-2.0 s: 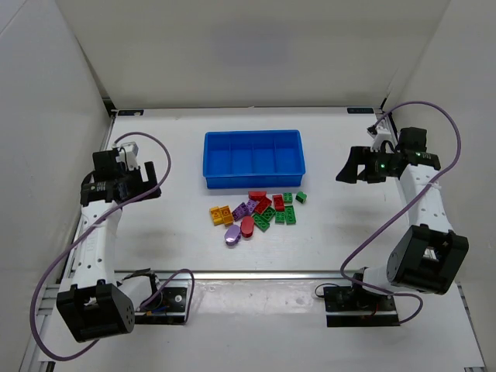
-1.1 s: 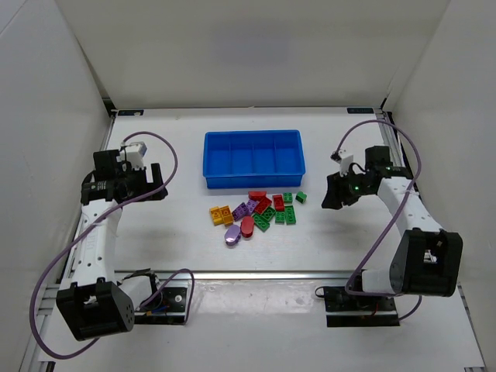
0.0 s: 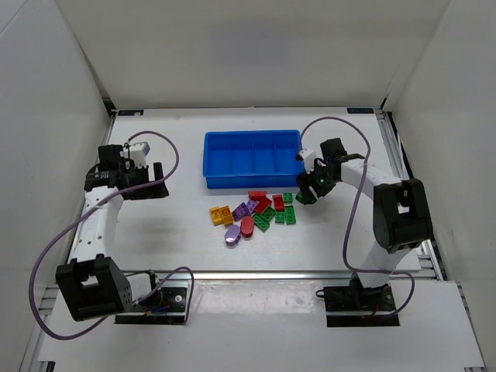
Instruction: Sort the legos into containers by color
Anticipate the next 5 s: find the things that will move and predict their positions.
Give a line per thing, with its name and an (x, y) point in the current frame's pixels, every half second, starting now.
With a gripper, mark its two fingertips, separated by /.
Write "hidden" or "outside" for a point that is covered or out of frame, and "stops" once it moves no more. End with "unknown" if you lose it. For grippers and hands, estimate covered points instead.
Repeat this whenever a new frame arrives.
small green square brick: (301, 197) hidden hidden hidden (291, 161) (288, 159) stops
orange brick: (226, 215) (226, 215) (226, 215) (226, 215) (226, 215) (226, 215) (226, 215) hidden (226, 215) hidden (242, 179)
robot's left gripper: (143, 195)/(167, 193) (143, 195)/(167, 193) (144, 196)/(167, 194) (143, 192)/(166, 190) (146, 187)/(169, 187) (184, 191)/(199, 203) (211, 208)/(217, 225) (225, 205)/(230, 223) (227, 204)/(233, 219) (226, 206)/(229, 214) (240, 179)/(244, 188)
robot's right gripper: (304, 202)/(316, 192) (298, 201)/(304, 194) (302, 197)/(306, 193) (289, 154)/(294, 150) (291, 156)/(297, 152) (288, 155)/(300, 147) (309, 152)/(322, 144) (313, 158)/(326, 150) (317, 158)/(330, 151) (318, 160)/(330, 152) (314, 164)/(326, 157)

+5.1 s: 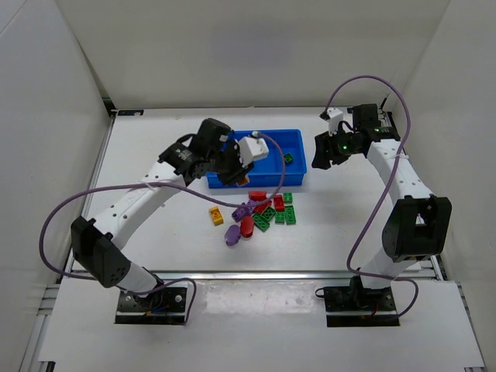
orange brick: (242, 179) (223, 152) (224, 158) (221, 156) stops
robot's left gripper: (239, 169)/(243, 178) (214, 143)/(220, 149) (212, 141)/(222, 152) (205, 133)/(217, 142) (185, 136)/(204, 146) (178, 150)/(197, 158) (177, 152)/(196, 159) (177, 153)/(196, 160) (179, 157)/(198, 164) (177, 159)/(197, 166) (180, 178)/(197, 187)
robot's right gripper: (312, 165)/(325, 158) (305, 168)/(316, 161) (304, 171)/(315, 163) (300, 207)/(306, 196) (294, 216)/(295, 205) (286, 202)/(287, 191) (286, 202)/(286, 191) (287, 200)/(287, 193) (287, 187)/(288, 179) (289, 150)/(292, 144) (288, 158)/(295, 147)

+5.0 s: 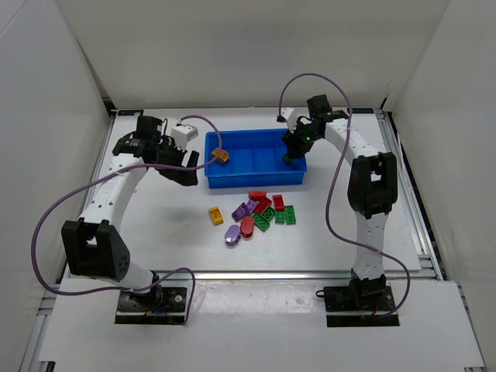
yellow-orange brick: (216, 215) (216, 215) (216, 215) (216, 215) (216, 215) (213, 217) (212, 214) (212, 187) (220, 145) (213, 154) (219, 171)
robot's left gripper: (179, 173)/(197, 182) (185, 206)/(204, 209) (194, 217)/(212, 215) (201, 211)/(220, 209) (207, 210)/(223, 208) (206, 215)/(220, 214) (208, 212)/(218, 211) (209, 183)/(219, 183) (217, 139)/(227, 140) (209, 151)/(219, 151) (207, 139)/(223, 139)
robot's right gripper: (289, 157)/(295, 148) (285, 151)/(297, 139) (297, 148)/(314, 136) (303, 149)/(321, 139) (310, 149)/(328, 140) (313, 150)/(330, 141) (311, 156)/(327, 148) (297, 159)/(313, 148) (296, 153)/(313, 143) (298, 163)/(313, 152) (278, 193)/(284, 171)

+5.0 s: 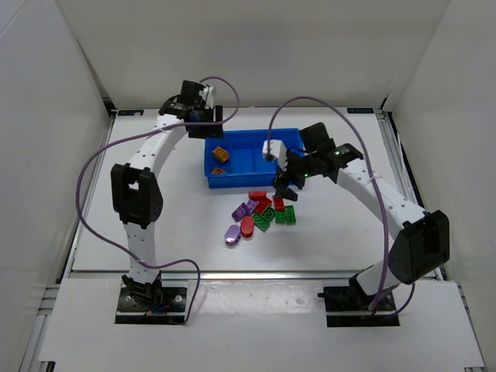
purple oval brick: (233, 235) (233, 235) (233, 235) hidden (220, 181) (244, 143) (243, 157) (242, 165) hidden hidden (242, 165)
robot's left gripper: (205, 137)/(222, 137) (138, 138)/(157, 128) (145, 151)/(162, 140) (146, 152)/(163, 142) (152, 159)/(169, 150) (158, 158)/(176, 151) (176, 161)/(194, 160) (203, 188)/(217, 200) (229, 198)/(241, 212) (238, 200)/(249, 213) (239, 204)/(244, 211)
robot's right gripper: (275, 196)/(279, 173) (245, 241)/(232, 218) (235, 245)/(221, 226) (232, 242)/(225, 232) (216, 187)/(215, 174) (235, 141)/(242, 134) (233, 151)/(243, 143) (245, 141)/(261, 131) (333, 116)/(355, 114) (338, 129)/(359, 128) (340, 130)/(359, 131)

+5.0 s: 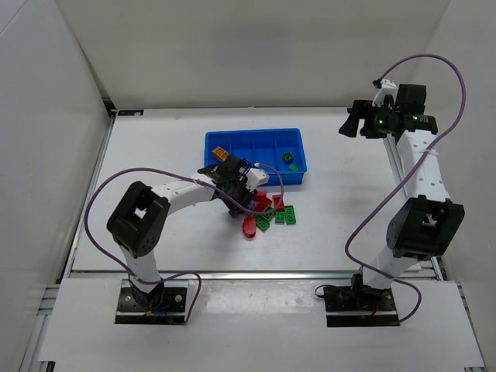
dark purple brick: (237, 209) hidden (241, 146) (242, 146) (244, 153) stops
red oval brick: (250, 227) (250, 227) (250, 227) (250, 227) (250, 227) (250, 227) (248, 228) (244, 230) stops
red rectangular brick: (263, 205) (263, 205) (263, 205) (263, 205) (263, 205) (263, 205) (265, 204) (270, 201) stops
robot's left gripper: (239, 205)/(244, 211) (250, 142)/(257, 149) (241, 140)/(248, 143) (231, 132)/(247, 137) (180, 96)/(198, 95) (157, 123)/(176, 119) (155, 123)/(174, 119) (156, 123)/(174, 120) (158, 128)/(176, 124) (159, 132)/(177, 128) (160, 132)/(178, 128)
robot's right gripper: (340, 130)/(360, 131) (313, 153)/(330, 149) (302, 159)/(317, 149) (287, 176)/(296, 160) (261, 200)/(258, 181) (248, 210)/(240, 192) (252, 218)/(243, 203) (249, 212)/(244, 203) (251, 212)/(247, 205) (253, 221)/(248, 213) (254, 226)/(246, 210)

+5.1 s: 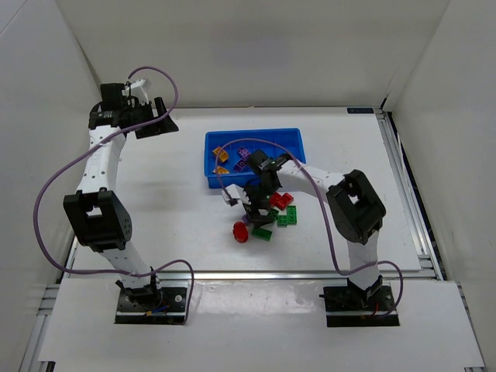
light purple brick: (250, 218) (250, 218) (250, 218) (248, 204) (242, 170) (237, 136) (237, 143) (238, 151) stops
robot's left gripper: (160, 132)/(178, 128) (162, 132)/(179, 129) (162, 133)/(180, 129) (163, 134)/(180, 130) (164, 137)/(181, 133) (165, 140)/(185, 136) (165, 139)/(183, 133) (173, 149)/(191, 146) (214, 184)/(220, 206) (235, 224)/(224, 244) (248, 222)/(233, 239)
robot's right gripper: (254, 228)/(245, 207) (248, 217)/(243, 205) (248, 220)/(244, 207) (251, 225)/(247, 214) (247, 218)/(246, 211) (235, 140)/(238, 132) (246, 154)/(250, 148) (238, 160)/(247, 145) (270, 139)/(286, 126) (342, 145)/(362, 142) (338, 147)/(358, 142)

